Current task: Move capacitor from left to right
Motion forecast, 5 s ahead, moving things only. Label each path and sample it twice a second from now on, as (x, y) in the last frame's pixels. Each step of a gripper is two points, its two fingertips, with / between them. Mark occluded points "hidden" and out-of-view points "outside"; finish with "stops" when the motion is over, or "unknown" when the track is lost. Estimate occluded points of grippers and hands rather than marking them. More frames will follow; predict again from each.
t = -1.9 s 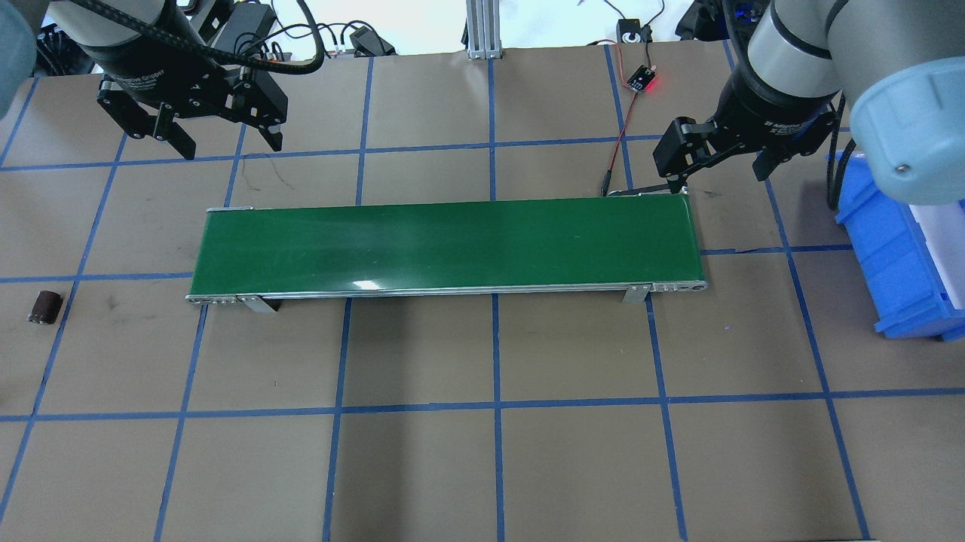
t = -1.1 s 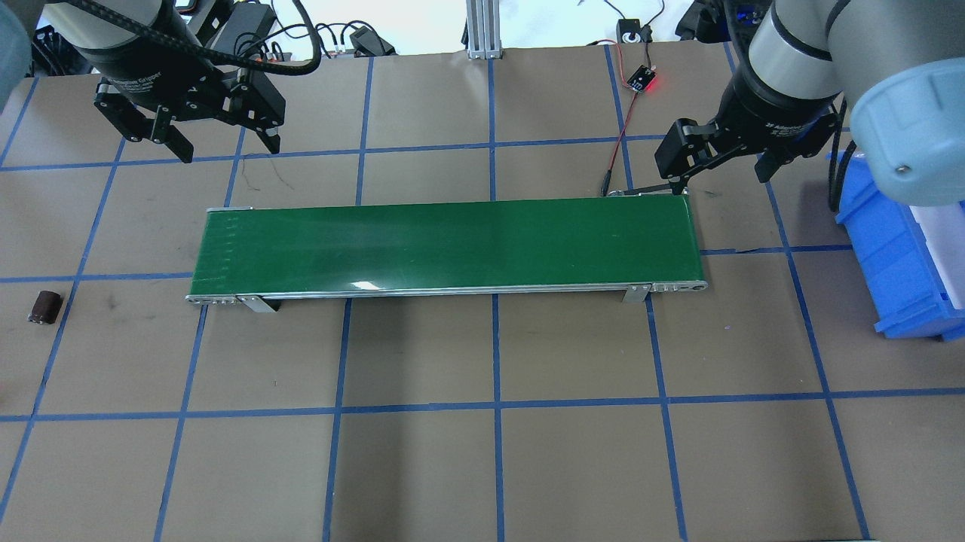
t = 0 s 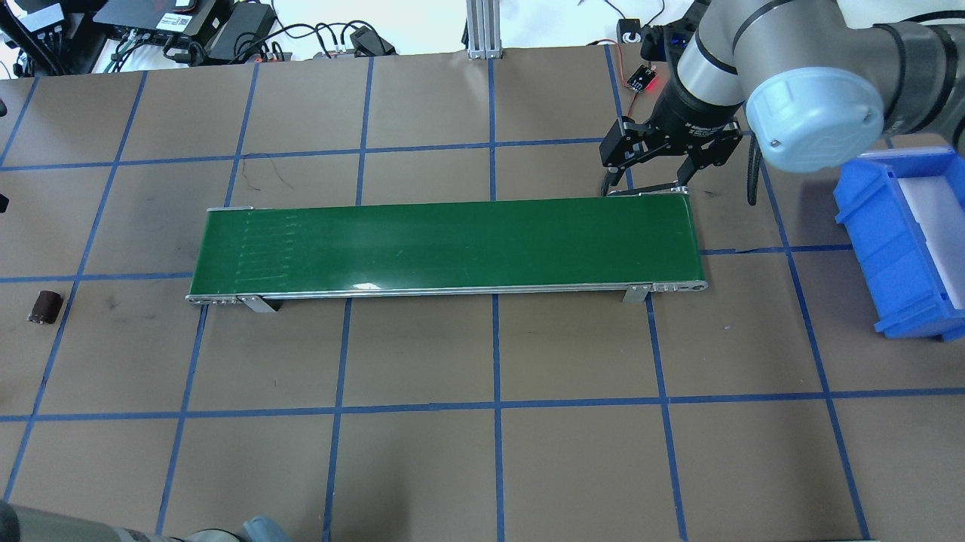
dark cylindrical capacitor: (45, 307) (45, 307) (45, 307) (45, 307) (45, 307) (40, 306) (21, 302) (88, 257) (168, 221) (216, 225) (239, 241)
robot's left gripper: outside/(8, 211) outside/(45, 252) (26, 278)/(74, 276) (21, 296)/(70, 293) (25, 313)/(69, 311) (41, 315)/(61, 314) (22, 310)/(41, 309) (58, 254)/(80, 255) (172, 221)/(193, 222) (215, 230)/(234, 230) (231, 244)/(252, 242)
robot's right gripper: (614, 181)/(678, 181) (593, 188)/(652, 193) (583, 198)/(639, 207) stops

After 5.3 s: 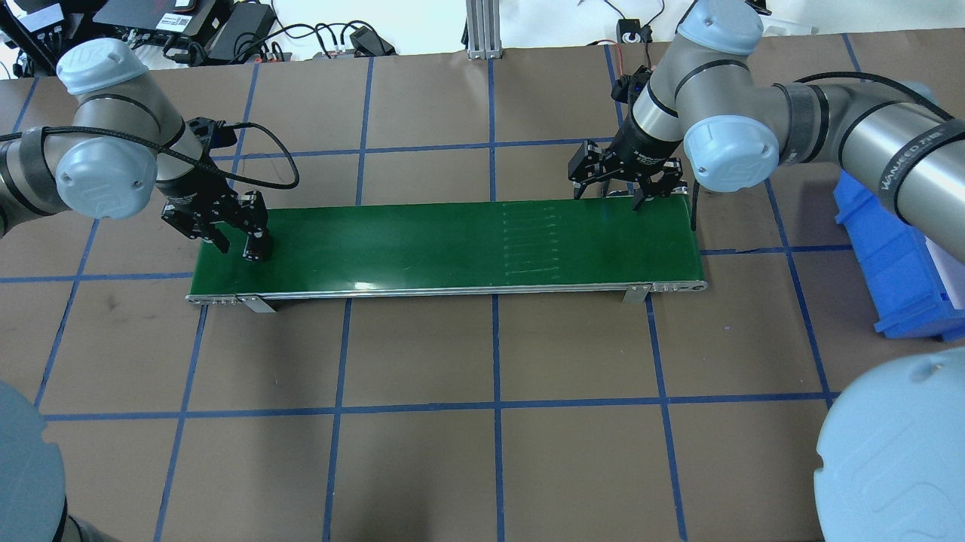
dark cylindrical capacitor: (256, 245) (296, 242) (337, 241) (349, 240) (370, 239) (399, 238) (427, 237) (452, 236) (481, 235) (510, 235) (538, 233)
robot's left gripper: (233, 250)/(265, 246) (241, 244)/(297, 236) (211, 204)/(283, 197) (170, 177)/(257, 174) (180, 158)/(265, 156) (180, 159)/(265, 156) (183, 160)/(267, 158) stops
robot's right gripper: (579, 196)/(632, 207) (579, 196)/(632, 207) (579, 200)/(632, 211) (578, 210)/(630, 221) (577, 210)/(630, 221) (576, 210)/(629, 221) stops

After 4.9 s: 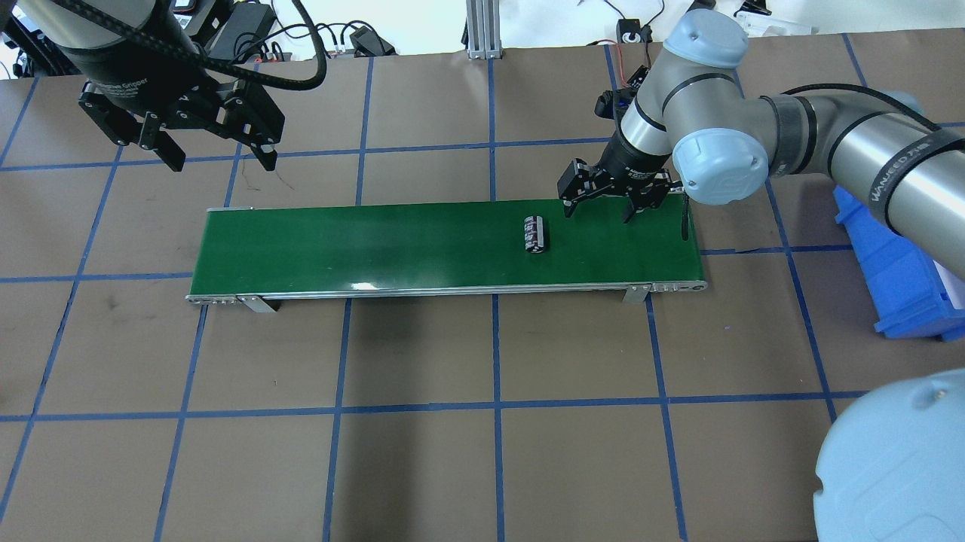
dark cylindrical capacitor: (535, 233) (560, 233) (587, 232) (599, 233) (611, 222) (674, 191) (825, 174) (918, 184) (939, 204) (955, 224) (939, 235)
robot's right gripper: (569, 214)/(622, 219) (570, 214)/(622, 220) (571, 227)/(622, 233) (582, 234)/(608, 237) (593, 227)/(612, 229) (648, 186)/(669, 186) (806, 166)/(829, 162) outside outside (950, 225)/outside (932, 238)/(953, 236)

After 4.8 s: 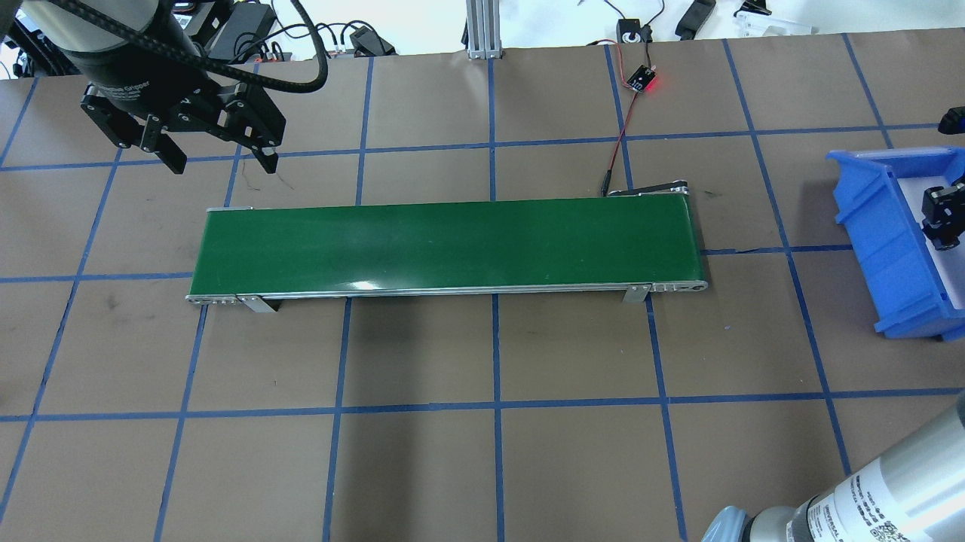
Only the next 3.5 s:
robot's right gripper: (936, 235)/(956, 232) (928, 238)/(961, 234) (958, 215)/outside outside (877, 168)/(959, 163) (727, 167)/(806, 163) (631, 178)/(710, 177) (629, 173)/(709, 172)

